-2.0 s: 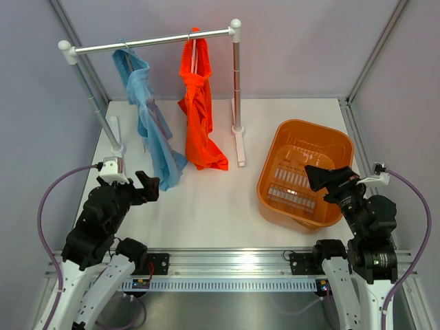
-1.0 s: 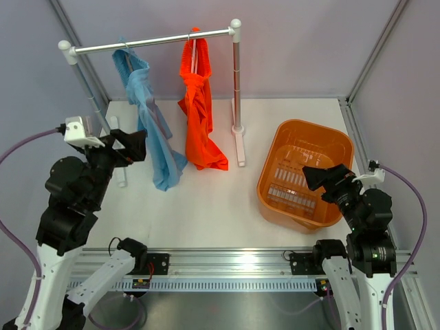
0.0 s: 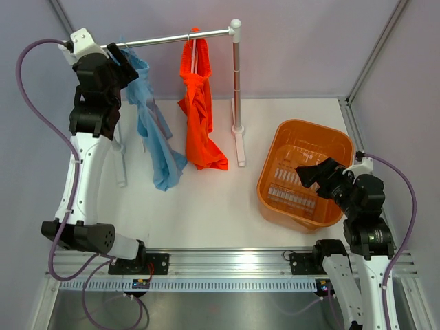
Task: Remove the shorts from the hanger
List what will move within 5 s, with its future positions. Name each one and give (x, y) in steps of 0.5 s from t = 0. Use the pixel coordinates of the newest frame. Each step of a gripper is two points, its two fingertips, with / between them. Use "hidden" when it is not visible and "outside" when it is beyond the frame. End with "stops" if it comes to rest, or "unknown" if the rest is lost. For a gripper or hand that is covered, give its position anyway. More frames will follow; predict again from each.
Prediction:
light blue shorts: (152, 124) (152, 124) (153, 124) (153, 124) (152, 122) (152, 119) (152, 122) (153, 134) (156, 152) (162, 183) (173, 200)
grey hanger: (137, 81) (137, 81) (137, 80) (137, 79) (137, 77) (136, 76) (137, 81) (139, 96) (145, 119) (160, 151) (182, 180)
robot's left gripper: (107, 74)/(127, 62) (115, 70)/(132, 61) (121, 67)/(135, 59) (126, 67)/(134, 62) (131, 68)/(134, 66) (132, 67)/(133, 67) (135, 76)/(136, 76) (135, 85)/(135, 84) (145, 116)/(146, 116) (159, 151)/(160, 152) (185, 185)/(186, 186)
robot's right gripper: (298, 168)/(316, 176) (297, 168)/(315, 176) (296, 169)/(314, 177) (294, 169)/(313, 178) (293, 169)/(311, 178) (293, 169)/(311, 178) (292, 168)/(310, 176) (291, 169)/(308, 176) (288, 170)/(306, 175) (268, 168)/(284, 167) (222, 172)/(242, 165)

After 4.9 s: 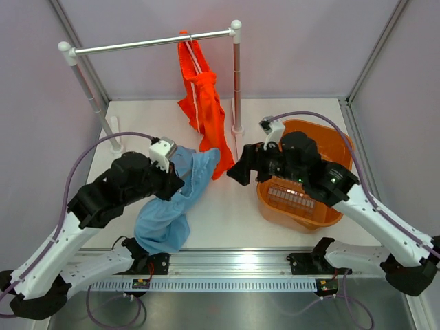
light blue shorts: (172, 199) (178, 203) (176, 204) (175, 204) (175, 204) (178, 201) (181, 199) (176, 203) (175, 204) (175, 205) (173, 209)
grey hanger: (180, 178) (192, 190) (189, 187) (188, 187) (188, 187) (190, 183) (190, 181) (185, 163) (177, 145) (168, 131) (155, 115)
robot's left gripper: (183, 182)/(183, 182) (198, 193)/(199, 193) (193, 185)/(194, 186) (193, 185)/(194, 186) (194, 186)/(195, 186) (191, 185)/(192, 186) (190, 185)/(191, 186) (183, 166)/(184, 166) (175, 145)/(176, 145) (165, 130)/(166, 130) (156, 115)/(157, 115)
robot's right gripper: (228, 172)/(247, 165) (202, 175)/(223, 169) (206, 176)/(226, 172) (204, 177)/(220, 173) (208, 176)/(210, 176) (220, 163)/(220, 163) (227, 161)/(227, 161) (209, 185)/(209, 185) (181, 215)/(181, 215) (180, 219)/(180, 219) (190, 231)/(190, 231)

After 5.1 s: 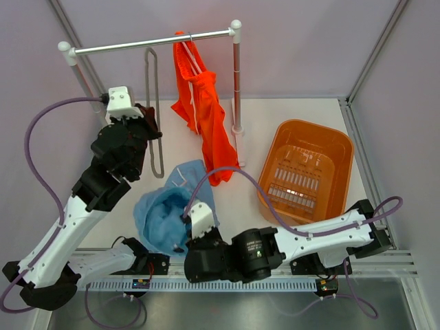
light blue shorts: (173, 210) (181, 225) (246, 198) (293, 164) (328, 150) (346, 143) (318, 147) (300, 157) (297, 184) stops
grey hanger: (153, 112) (146, 103) (148, 117) (157, 128) (158, 132) (159, 136) (159, 139) (160, 140) (160, 141) (156, 136) (147, 117)
robot's left gripper: (151, 108)/(152, 108) (142, 99)/(143, 99) (146, 112)/(147, 112) (155, 122)/(156, 122) (155, 126)/(156, 126) (158, 129)/(159, 130) (159, 132)/(160, 132) (159, 133)/(160, 133) (160, 135)/(161, 135) (156, 129)/(157, 129) (147, 107)/(148, 107)
robot's right gripper: (194, 243)/(194, 243) (216, 239)/(216, 239) (287, 134)/(287, 134) (335, 74)/(335, 74) (404, 31)/(404, 31) (422, 30)/(422, 30) (332, 50)/(332, 50) (331, 115)/(331, 115) (283, 159)/(303, 163) (252, 154)/(274, 151) (243, 154)/(263, 148)

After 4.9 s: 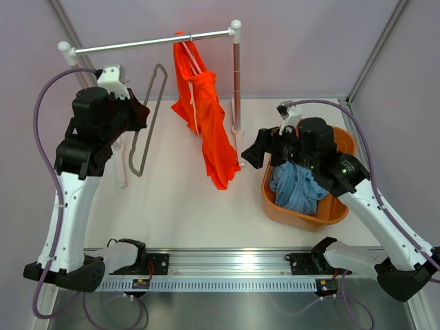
grey hanger: (147, 120) (149, 101) (147, 89) (144, 80) (141, 76) (135, 80) stops
robot's left gripper: (147, 110)/(148, 110) (151, 92)/(152, 92) (148, 79)/(149, 78) (142, 67)/(143, 67) (141, 69)/(141, 68) (135, 73)/(140, 71) (115, 67)/(126, 64) (151, 60)/(163, 59) (186, 62)/(199, 60) (186, 52)/(199, 49) (185, 56)/(197, 53)
robot's right gripper: (243, 154)/(263, 148) (237, 154)/(256, 146) (230, 155)/(248, 147) (226, 156)/(243, 147) (225, 157)/(242, 148) (225, 158)/(242, 150) (226, 161)/(243, 152) (230, 166)/(247, 158) (235, 172)/(253, 164) stops

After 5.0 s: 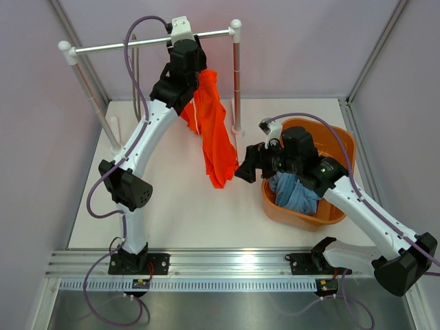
orange shorts: (206, 113) (205, 115) (205, 117) (197, 117) (196, 128) (189, 155) (180, 199) (178, 208) (177, 209) (177, 212) (176, 215)
pink hanger: hidden hidden hidden hidden hidden (191, 113) (184, 164) (185, 175) (183, 178) stops
robot's left gripper: (185, 56)/(196, 53) (190, 57)/(195, 56) (193, 57)/(194, 57) (188, 56)/(188, 56) (191, 71)/(191, 71) (191, 101)/(191, 101) (188, 156)/(188, 156) (190, 167)/(190, 167) (187, 170)/(187, 170) (185, 178)/(185, 178) (179, 180)/(180, 181)
robot's right gripper: (236, 173)/(253, 165) (236, 173)/(253, 165) (235, 173)/(253, 165) (235, 173)/(253, 166) (235, 173)/(253, 166) (237, 170)/(256, 162) (230, 160)/(248, 155) (209, 161)/(228, 157) (215, 158)/(221, 157) (228, 147)/(228, 147) (231, 146)/(232, 146)

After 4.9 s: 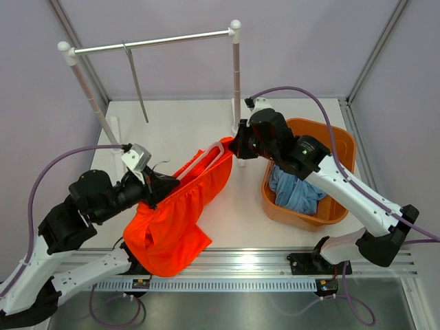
orange shorts: (175, 214) (178, 218) (176, 218) (180, 220) (177, 217) (175, 221) (212, 225) (280, 111) (357, 107) (305, 128) (318, 148)
pink hanger: (182, 179) (182, 165) (180, 146) (181, 135) (160, 112) (143, 102) (141, 105) (161, 139) (165, 147) (166, 149) (166, 151)
robot's left gripper: (179, 180)/(179, 181) (177, 164)/(178, 165) (176, 143)/(176, 143) (179, 130)/(179, 130) (156, 108)/(157, 108) (138, 94)/(138, 94) (139, 98)/(140, 98) (165, 130)/(165, 131) (168, 135)/(169, 135) (169, 138)/(170, 138) (169, 140)/(170, 140)
robot's right gripper: (231, 146)/(232, 146) (215, 170)/(216, 170) (184, 201)/(184, 200) (175, 231)/(176, 231) (180, 237)/(181, 237) (193, 228)/(194, 228) (223, 166)/(224, 166) (310, 48)/(311, 48) outside (345, 43)/(346, 43) (369, 73)/(370, 73)

